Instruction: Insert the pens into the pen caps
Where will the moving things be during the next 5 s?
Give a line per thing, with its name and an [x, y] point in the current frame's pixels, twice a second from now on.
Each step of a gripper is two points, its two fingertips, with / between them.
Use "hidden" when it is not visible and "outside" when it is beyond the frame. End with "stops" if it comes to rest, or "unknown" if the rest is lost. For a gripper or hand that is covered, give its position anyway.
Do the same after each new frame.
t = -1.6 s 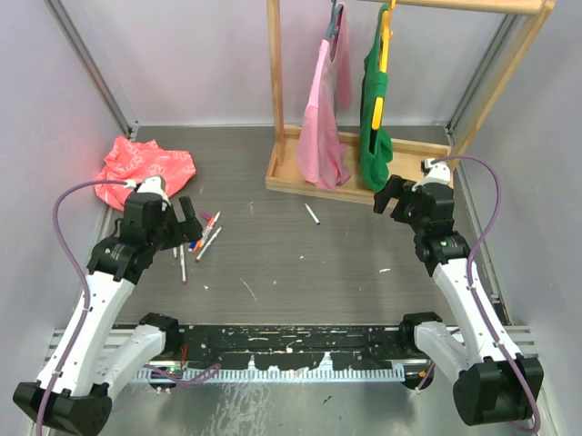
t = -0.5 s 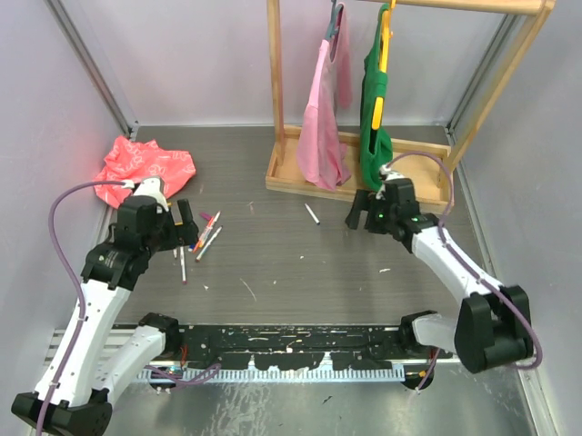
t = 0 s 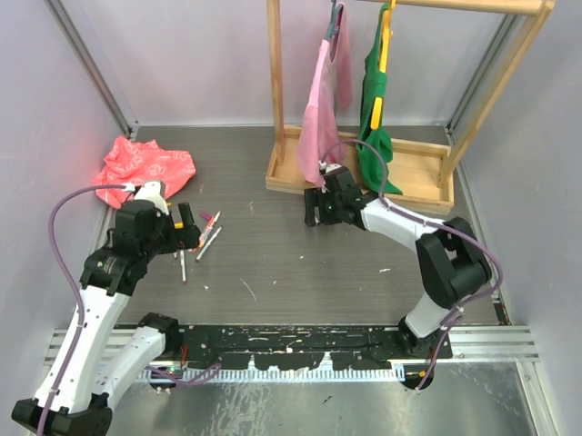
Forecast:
white pen: [312, 213] [312, 213] [313, 215] [317, 224] [325, 232] [318, 241] [297, 239] [277, 241] [270, 242] [257, 241] [228, 239]
pink shirt on hanger: [325, 107] [321, 100] [318, 94] [318, 95] [321, 104] stops
robot's left gripper: [163, 235]/[198, 230] [164, 236]/[198, 231] [164, 235]/[198, 230] [161, 235]/[196, 230] [160, 233]/[194, 227] [203, 239]/[234, 241] [260, 245]/[286, 253] [266, 243]/[284, 248] [267, 246]/[279, 250] [265, 243]/[271, 245] [260, 243]/[262, 243]
robot's right gripper: [308, 220]/[332, 217] [305, 210]/[320, 206] [308, 210]/[315, 208] [311, 214]/[314, 214] [324, 223]/[327, 223] [319, 233]/[321, 234] [297, 230]/[299, 230] [276, 233]/[278, 233] [269, 231]/[270, 231] [265, 235]/[267, 235] [261, 236]/[267, 233]

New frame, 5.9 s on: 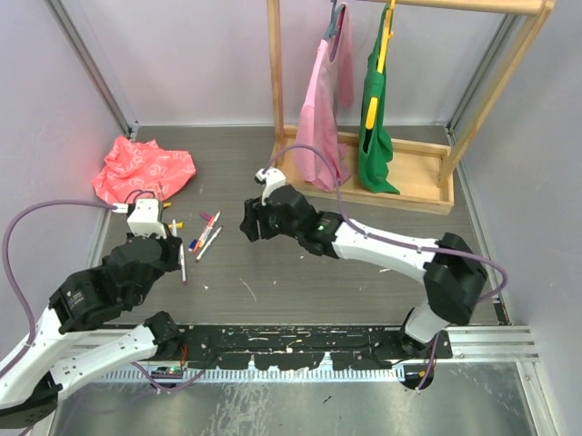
white pen: [175, 236] hidden hidden hidden hidden hidden hidden hidden hidden hidden [131, 242]
blue pen cap: [193, 245] [193, 245] [193, 245] [193, 245] [193, 245] [193, 245] hidden hidden hidden hidden [332, 245]
robot's left gripper: [177, 238]/[179, 238] [170, 234]/[172, 234] [151, 232]/[153, 231] [128, 242]/[130, 240] [123, 247]/[126, 246] [124, 249]/[126, 247] [125, 249]/[127, 248] [125, 249]/[127, 247] [125, 249]/[128, 248] [128, 248]/[131, 247] [133, 245]/[135, 244]
robot's right gripper: [242, 226]/[260, 219] [241, 225]/[256, 215] [226, 219]/[238, 207] [200, 233]/[211, 219] [187, 245]/[198, 229] [184, 251]/[196, 232] [186, 255]/[196, 238] [187, 251]/[194, 239] [193, 249]/[200, 237] [243, 239]/[257, 230] [297, 264]/[315, 261]

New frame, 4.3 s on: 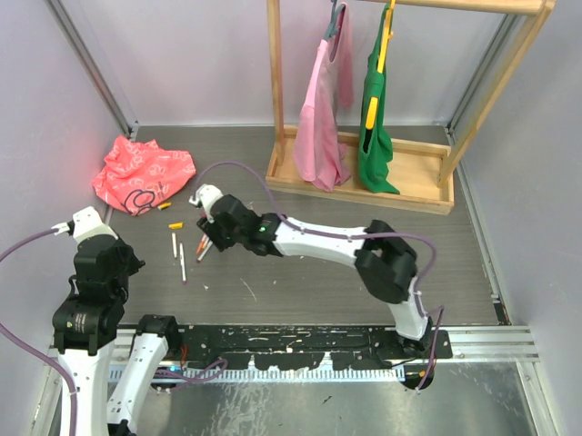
robot's left gripper: [125, 249]/[128, 248] [132, 246]/[134, 245] [133, 245]/[135, 244] [135, 245]/[137, 244] stops
robot's right gripper: [213, 237]/[224, 225] [287, 259]/[303, 255] [300, 258]/[320, 254] [321, 242]/[341, 236] [329, 234]/[344, 230] [333, 239]/[348, 236] [340, 251]/[355, 248] [335, 256]/[350, 254] [326, 250]/[340, 248] [326, 253]/[337, 251] [327, 251]/[334, 250]

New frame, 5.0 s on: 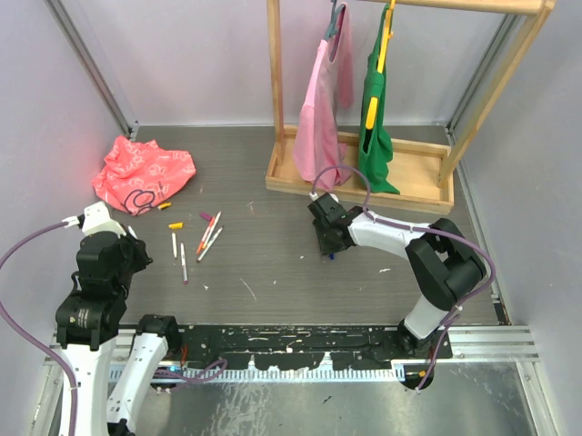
white pen: [137, 241] [163, 236] [196, 233] [251, 246] [277, 247] [284, 244] stops
blue pen cap: [331, 253] hidden hidden [330, 225] [320, 215] [303, 212] [292, 216] [290, 219] [289, 220] [291, 214] [291, 214]
robot's left gripper: [138, 244]/[141, 243] [161, 238]/[164, 237] [195, 232]/[197, 231] [258, 249]/[260, 249] [286, 246]/[287, 247] stops
robot's right gripper: [327, 251]/[334, 250] [331, 244]/[333, 243] [333, 226]/[336, 225] [332, 221]/[335, 221] [320, 210]/[321, 210] [299, 207]/[300, 205] [291, 212]/[292, 211] [290, 214]/[291, 212] [289, 215]/[290, 213] [292, 207]/[293, 206] [292, 209]/[293, 208]

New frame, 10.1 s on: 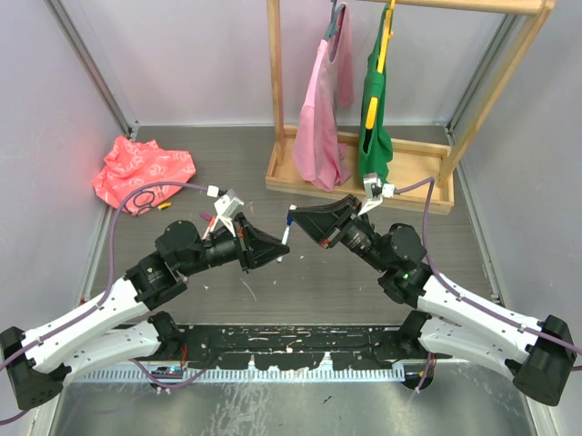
white pen: [284, 243] [284, 245] [286, 244] [285, 238] [280, 233] [280, 237] [282, 240] [283, 244] [278, 250] [276, 255] [275, 257]
blue pen cap: [291, 215] [291, 220] [292, 222] [291, 216] [287, 210] [286, 216] [289, 220] [290, 224] [285, 231] [284, 236] [283, 238]
robot's left gripper: [286, 245]/[288, 246] [286, 245]/[287, 247] [286, 245]/[287, 246] [288, 241]/[289, 243] [280, 232]/[281, 234] [283, 241]/[284, 243] [285, 244]/[286, 245] [284, 245]/[285, 246] [279, 249]/[281, 251] [274, 259]/[275, 261] [279, 255]/[280, 257]
robot's right gripper: [291, 210]/[292, 209] [291, 217]/[292, 216] [291, 220]/[292, 219] [294, 218]/[296, 217] [294, 228]/[300, 222] [298, 205]/[308, 196] [281, 211]/[288, 205] [281, 212]/[283, 210] [274, 222]/[277, 221] [271, 235]/[273, 233] [273, 226]/[277, 224]

